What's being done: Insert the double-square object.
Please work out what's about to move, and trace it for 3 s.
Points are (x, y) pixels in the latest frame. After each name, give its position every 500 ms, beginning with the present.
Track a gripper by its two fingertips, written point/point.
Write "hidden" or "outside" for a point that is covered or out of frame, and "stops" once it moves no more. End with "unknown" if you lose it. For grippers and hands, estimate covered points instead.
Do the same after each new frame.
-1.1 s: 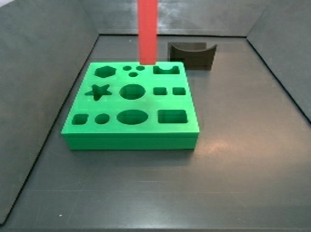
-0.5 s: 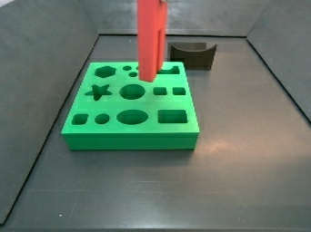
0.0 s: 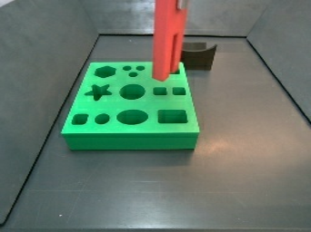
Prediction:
red double-square peg: (169, 31) (166, 42) (172, 45) (174, 51) (176, 58) (178, 70) (177, 75)
robot gripper: (181, 8)/(166, 6) (176, 29)/(164, 25) (178, 31)/(173, 27) (179, 38)/(175, 34) (180, 45)/(177, 41) (180, 58)/(179, 53) (178, 64)/(178, 59)

